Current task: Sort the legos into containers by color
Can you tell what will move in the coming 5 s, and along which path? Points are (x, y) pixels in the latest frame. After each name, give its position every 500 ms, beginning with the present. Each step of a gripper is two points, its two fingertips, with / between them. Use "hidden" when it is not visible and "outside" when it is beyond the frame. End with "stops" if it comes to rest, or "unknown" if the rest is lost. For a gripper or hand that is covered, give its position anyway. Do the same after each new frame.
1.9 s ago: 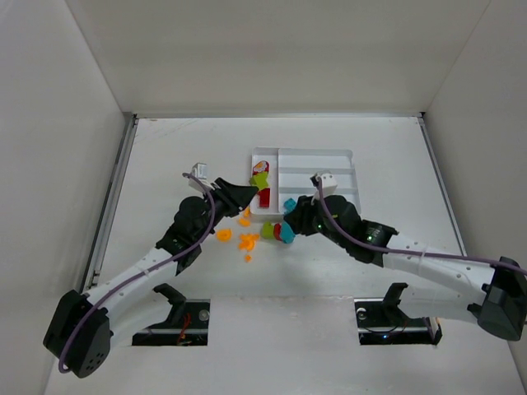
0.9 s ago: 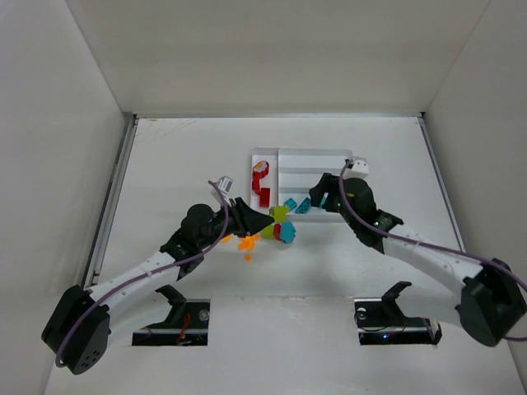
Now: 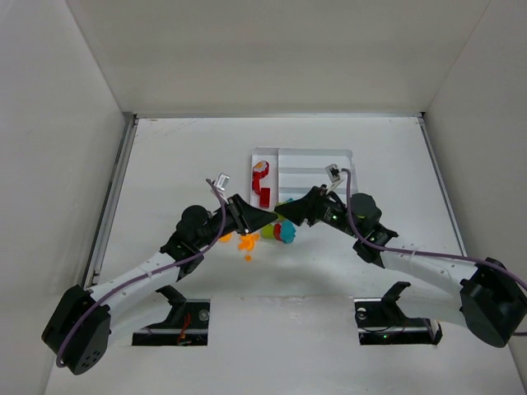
lime green square brick: (283, 209) (284, 208) (284, 209) (284, 209) (285, 209) (285, 208) (285, 187) (295, 166) (300, 163) stops
lime green oblong brick: (281, 214) (282, 214) (283, 215) (283, 215) (284, 215) (285, 214) (289, 226) (280, 215) (278, 213) (278, 200) (286, 177)
robot's left gripper: (273, 215)/(276, 215) (275, 215)/(278, 214) (275, 216)/(278, 215) (275, 216)/(278, 215) (275, 217)/(278, 217) (277, 217)/(279, 217) (280, 227)/(283, 226) (271, 216)/(274, 216) (267, 214)/(271, 213) (269, 203)/(274, 201) (277, 174)/(285, 172)
robot's right gripper: (275, 208)/(283, 205) (278, 206)/(284, 203) (282, 203)/(286, 200) (281, 205)/(285, 203) (282, 205)/(284, 203) (283, 200)/(286, 199) (287, 180)/(289, 180) (296, 160)/(302, 162) (299, 149)/(307, 153) (302, 151)/(318, 158) (330, 178)/(335, 181)

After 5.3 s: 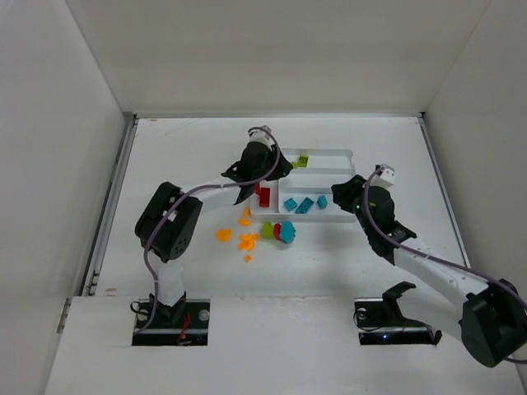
lime green chunky brick: (266, 230) (266, 230) (266, 230) (266, 230) (266, 230) (265, 230) (264, 230) (264, 231) (263, 225) (268, 216) (271, 211)
small lime green brick: (271, 231) (271, 231) (271, 231) (271, 231) (271, 231) (270, 231) (269, 231) (269, 232) (268, 226) (273, 218) (277, 214)
red rounded brick: (278, 231) (278, 231) (278, 231) (278, 231) (278, 231) (277, 231) (276, 231) (275, 231) (275, 225) (281, 218) (284, 215)
large teal rounded brick: (287, 232) (287, 232) (287, 232) (287, 232) (287, 232) (287, 232) (286, 231) (285, 230) (285, 226) (291, 219) (294, 215)
robot's left gripper: (283, 168)/(291, 166) (289, 157)/(297, 155) (288, 158)/(300, 155) (280, 154)/(289, 152) (262, 191)/(269, 190) (261, 214)/(264, 214) (251, 222)/(263, 221) (245, 226)/(263, 223) (248, 225)/(264, 220) (258, 218)/(270, 213) (267, 214)/(275, 209)
robot's right gripper: (334, 186)/(341, 189) (332, 189)/(340, 192) (331, 190)/(340, 194) (315, 200)/(322, 202) (290, 222)/(308, 225) (289, 229)/(302, 234) (286, 227)/(294, 232) (284, 227)/(290, 231) (286, 219)/(289, 222) (293, 214)/(295, 217) (296, 211)/(298, 214)

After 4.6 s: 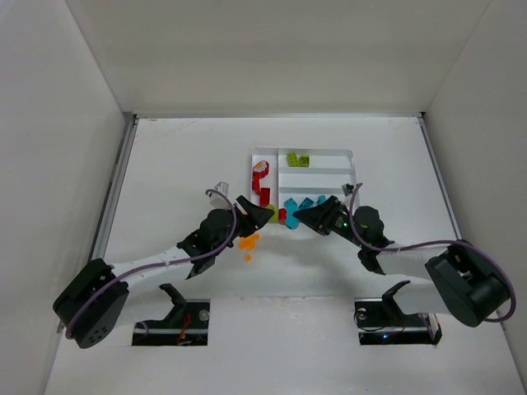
lime green chunky brick: (270, 213) (272, 211) (274, 208) (275, 205) (276, 202) (277, 202) (277, 202) (269, 198) (271, 197) hidden hidden
small lime green brick: (275, 216) (277, 213) (279, 211) (281, 209) (282, 206) (283, 205) (283, 204) (288, 201) (297, 195) (310, 193) (313, 194)
red rounded brick: (282, 216) (285, 214) (287, 211) (288, 209) (289, 206) (291, 206) (291, 205) (296, 201) (305, 196) (317, 194) (319, 196)
large teal rounded brick: (292, 217) (295, 215) (297, 212) (298, 210) (299, 208) (300, 207) (301, 207) (306, 203) (315, 199) (327, 198) (329, 200)
robot's left gripper: (261, 216)/(272, 211) (267, 214)/(275, 209) (267, 212)/(275, 207) (269, 209)/(274, 205) (271, 204)/(275, 200) (274, 202)/(278, 197) (275, 200)/(277, 197) (274, 202)/(277, 198) (265, 197)/(269, 194) (285, 169)/(293, 166) (288, 165)/(296, 163)
robot's right gripper: (294, 213)/(296, 216) (298, 210)/(300, 213) (299, 209)/(300, 212) (300, 207)/(301, 210) (301, 204)/(302, 207) (302, 203)/(302, 207) (303, 201)/(303, 205) (305, 203)/(305, 206) (316, 196)/(316, 199) (330, 195)/(332, 198) (332, 197)/(335, 200)

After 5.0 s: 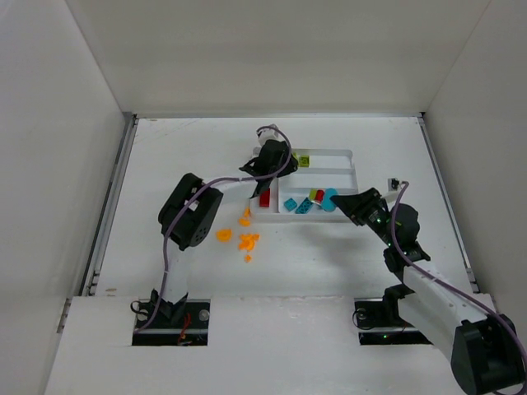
small lime green brick: (313, 194) (312, 197) (307, 196) (299, 195) (292, 195) (291, 194) (290, 193) (274, 188) (268, 190) (273, 195) (277, 199)
red rounded brick: (319, 196) (319, 198) (314, 197) (306, 197) (299, 197) (298, 196) (297, 195) (281, 190) (276, 192) (279, 198) (283, 202)
large teal rounded brick: (329, 200) (329, 202) (324, 200) (316, 199) (308, 199) (307, 198) (307, 196) (307, 197) (316, 197) (333, 199) (342, 201)
robot's left gripper: (288, 165)/(296, 162) (286, 154)/(297, 151) (278, 170)/(291, 167) (281, 198)/(289, 189) (282, 196)/(285, 187) (287, 199)/(290, 192) (290, 197)/(292, 192) (275, 195)/(276, 190) (265, 190)/(267, 186) (272, 201)/(275, 197) (272, 203)/(275, 199)
robot's right gripper: (332, 197)/(335, 200) (331, 199)/(334, 202) (328, 201)/(331, 204) (318, 195)/(320, 199) (311, 195)/(311, 200) (311, 194)/(311, 199) (309, 193)/(309, 197) (310, 195)/(310, 199) (317, 194)/(318, 199) (340, 189)/(345, 194) (341, 193)/(356, 203)

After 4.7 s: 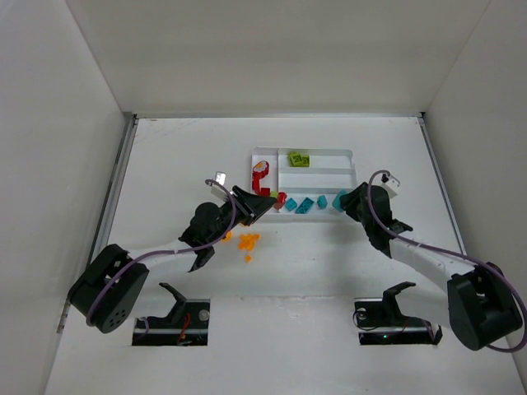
small lime green brick: (274, 197) (279, 201) (284, 204) (285, 206) (286, 208) (277, 200) (266, 189) (255, 190) (250, 192) (254, 194) hidden
red rounded brick: (281, 200) (285, 204) (290, 207) (291, 210) (291, 212) (291, 211) (291, 209) (276, 195) (269, 176) (270, 183) (270, 183)
robot's left gripper: (272, 202)/(275, 199) (273, 204)/(276, 200) (281, 208)/(286, 205) (282, 209)/(287, 207) (284, 212)/(289, 210) (282, 209)/(287, 206) (265, 192)/(270, 189) (251, 195)/(255, 191) (248, 197)/(252, 194) (250, 200)/(256, 196) (285, 171)/(293, 169)
robot's right gripper: (342, 197)/(349, 202) (335, 191)/(349, 199) (289, 204)/(307, 205) (290, 204)/(302, 204) (292, 204)/(297, 205) (294, 201)/(298, 202) (297, 201)/(301, 202) (271, 184)/(276, 185) (269, 170)/(273, 170) (274, 168)/(287, 169) (336, 188)/(344, 191)

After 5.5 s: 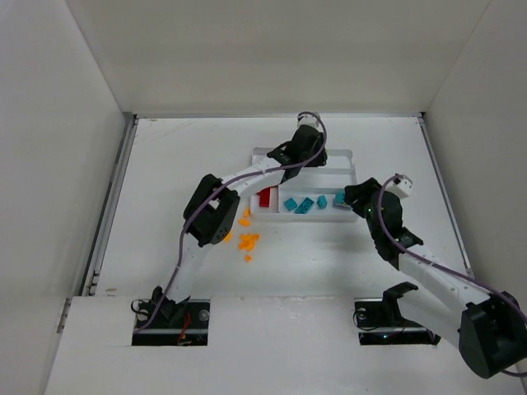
robot's left gripper: (316, 157)/(325, 157) (318, 160)/(328, 161) (310, 162)/(322, 163) (240, 186)/(250, 184) (207, 233)/(221, 227) (212, 234)/(226, 228) (213, 236)/(227, 230) (213, 236)/(227, 230) (216, 234)/(230, 228) (217, 233)/(229, 229) (221, 232)/(227, 230)
robot's right gripper: (348, 186)/(359, 195) (354, 185)/(364, 193) (351, 188)/(357, 192) (293, 201)/(297, 201) (247, 256)/(257, 250) (244, 260)/(255, 254) (247, 256)/(250, 254) (283, 208)/(286, 207) (308, 176)/(317, 177) (305, 177)/(322, 178) (300, 188)/(317, 189)

